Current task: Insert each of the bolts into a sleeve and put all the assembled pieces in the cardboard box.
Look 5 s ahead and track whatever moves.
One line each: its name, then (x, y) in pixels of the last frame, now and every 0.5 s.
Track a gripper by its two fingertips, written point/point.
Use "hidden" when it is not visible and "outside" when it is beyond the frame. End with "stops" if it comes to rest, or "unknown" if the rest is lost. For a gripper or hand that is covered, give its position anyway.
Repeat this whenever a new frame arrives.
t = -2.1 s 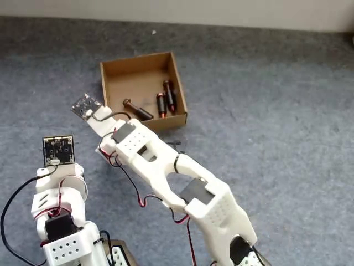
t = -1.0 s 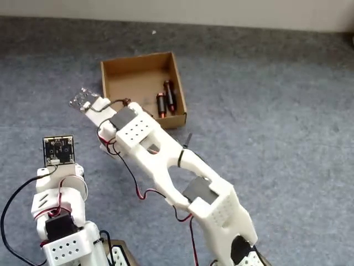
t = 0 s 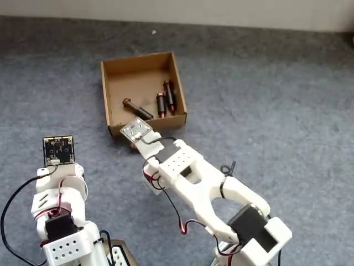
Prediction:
copper bolt: (148, 151) hidden hidden (148, 151) (148, 151) (148, 151) (148, 151) (149, 149) (150, 148) (146, 148) (140, 148)
black sleeve: hidden hidden hidden hidden (231, 132) (231, 131) (231, 131) (231, 131) (231, 131) (228, 133) (224, 136)
left gripper: (74, 187)/(80, 187) (74, 187)/(80, 187) (74, 187)/(80, 187) (79, 186)/(85, 186) (86, 172)/(93, 174) (105, 160)/(119, 160) (126, 149)/(148, 147) (132, 147)/(149, 144) (139, 145)/(150, 141) (137, 144)/(146, 140) (132, 143)/(142, 141)
right gripper: (157, 180)/(164, 174) (157, 181)/(164, 174) (157, 181)/(165, 174) (183, 163)/(192, 159) (217, 135)/(227, 140) (224, 128)/(234, 136) (225, 127)/(235, 135) (225, 128)/(235, 135) (225, 128)/(235, 136) (222, 130)/(232, 137) (218, 133)/(229, 138)

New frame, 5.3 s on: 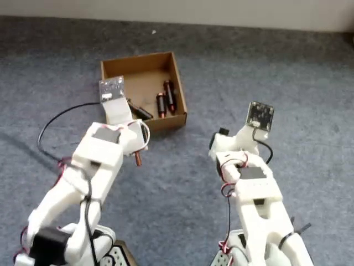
copper bolt: (136, 149) (132, 142) (128, 136) (129, 134) (137, 141) (146, 147) (150, 150) (151, 154) (154, 156) (165, 152) (176, 147)
black sleeve: (222, 137) (199, 149) (176, 162) (161, 170) (161, 171) (160, 172) (158, 169) (154, 160) (154, 156) (165, 150) (176, 145)
left gripper: (130, 142)/(139, 141) (126, 136)/(136, 134) (122, 130)/(133, 128) (123, 128)/(135, 126) (130, 133)/(142, 131) (137, 138)/(149, 137) (140, 141)/(153, 140) (141, 144)/(156, 144) (133, 143)/(156, 146) (123, 143)/(145, 143) (112, 142)/(134, 140)
right gripper: (216, 135)/(227, 139) (192, 149)/(204, 149) (168, 164)/(181, 159) (154, 174)/(166, 165) (153, 175)/(165, 165) (153, 177)/(165, 165) (152, 174)/(163, 162) (149, 167)/(158, 152) (150, 163)/(161, 149) (159, 155)/(172, 145) (168, 146)/(183, 140)

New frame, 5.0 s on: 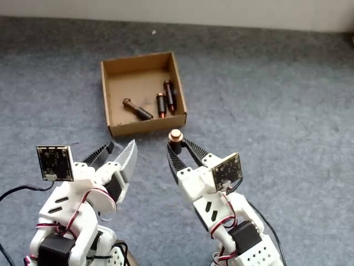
copper bolt: (176, 147) (186, 141) (174, 104) (164, 105) (155, 106) (145, 108) stops
black sleeve: (176, 145) (187, 138) (174, 102) (163, 103) (152, 103) (141, 104) stops
left gripper: (112, 142)/(134, 140) (97, 161)/(119, 157) (97, 157)/(119, 156) (97, 157)/(119, 156) (97, 157)/(119, 156) (97, 157)/(119, 156) (97, 157)/(119, 156) (98, 162)/(119, 160) (100, 182)/(122, 179) (101, 190)/(122, 188) (101, 190)/(122, 188)
right gripper: (168, 146)/(183, 140) (179, 139)/(194, 135) (165, 103)/(180, 100) (174, 113)/(186, 111) (183, 124)/(192, 122) (192, 134)/(197, 132) (209, 137)/(213, 136) (211, 171)/(216, 169) (212, 188)/(218, 186) stops

